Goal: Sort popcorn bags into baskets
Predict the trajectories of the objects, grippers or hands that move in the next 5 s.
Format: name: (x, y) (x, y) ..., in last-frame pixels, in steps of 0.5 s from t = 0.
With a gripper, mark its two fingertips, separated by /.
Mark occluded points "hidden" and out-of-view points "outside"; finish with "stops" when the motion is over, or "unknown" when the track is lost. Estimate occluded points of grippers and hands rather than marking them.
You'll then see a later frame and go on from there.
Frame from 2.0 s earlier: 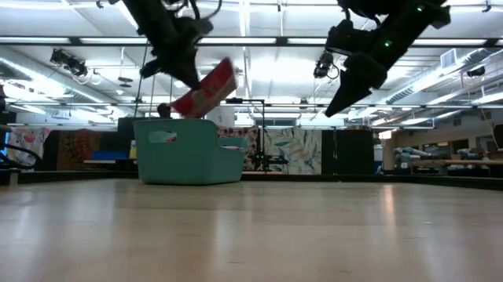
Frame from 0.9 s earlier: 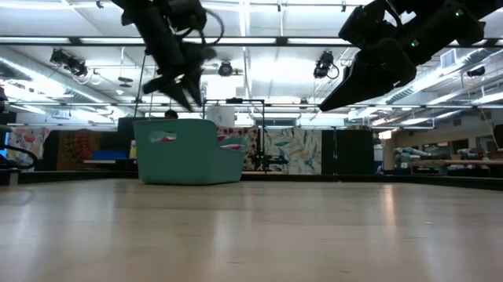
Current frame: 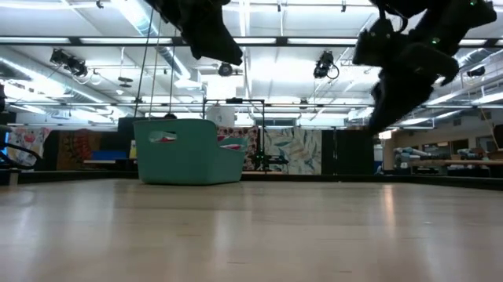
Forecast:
red popcorn bag: hidden hidden hidden hidden (411, 197) (393, 195) (381, 193) (378, 192) (374, 191) (361, 174) (309, 144)
robot's left gripper: (241, 62)/(243, 57) (255, 45)/(255, 41) (245, 59)/(242, 55) (208, 40)/(201, 35) (185, 60)/(172, 55) (182, 68)/(170, 63) (183, 72)/(172, 68) (177, 77)/(165, 74) (169, 73)/(155, 69) (165, 68)/(149, 64) (203, 82)/(171, 89)
robot's right gripper: (364, 133)/(361, 134) outside outside outside (335, 122)/(342, 129) (330, 150)/(331, 149) (317, 168)/(324, 161) (326, 186)/(337, 167) (359, 202)/(363, 190) (363, 175)/(363, 175) (303, 116)/(303, 116)

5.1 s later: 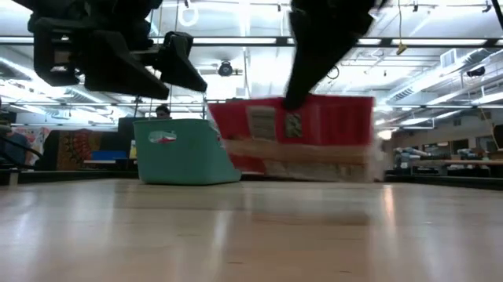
red popcorn bag: (297, 138) (244, 123) (233, 117) (225, 74) (203, 94) (185, 127) (181, 139) stops
robot's left gripper: (206, 86)/(171, 93) (212, 95)/(187, 104) (198, 108)/(195, 109) (205, 43)/(205, 44) (190, 90)/(191, 91) (176, 122)/(179, 122) (181, 118)/(189, 120) (202, 93)/(207, 91) (199, 73)/(201, 68) (164, 53)/(163, 45) (143, 47)/(139, 37)
robot's right gripper: (292, 109)/(292, 109) (237, 82)/(237, 82) (231, 69)/(233, 71) (291, 47)/(298, 48) (309, 69)/(316, 67) (308, 80)/(316, 79) (311, 87)/(318, 86) (330, 111)/(336, 108) (353, 93)/(355, 93) (342, 113)/(343, 113) (348, 80)/(348, 81)

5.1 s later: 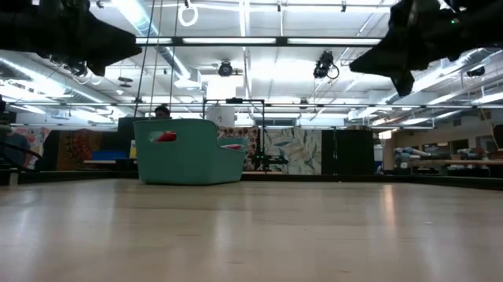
robot's left gripper: (141, 50)/(137, 40) (135, 52)/(130, 42) (130, 58)/(126, 49) (133, 68)/(128, 59) (133, 66)/(128, 58) (133, 58)/(128, 47) stops
robot's right gripper: (347, 70)/(348, 71) (363, 49)/(363, 51) (377, 49)/(377, 51) (379, 64)/(378, 66) stops

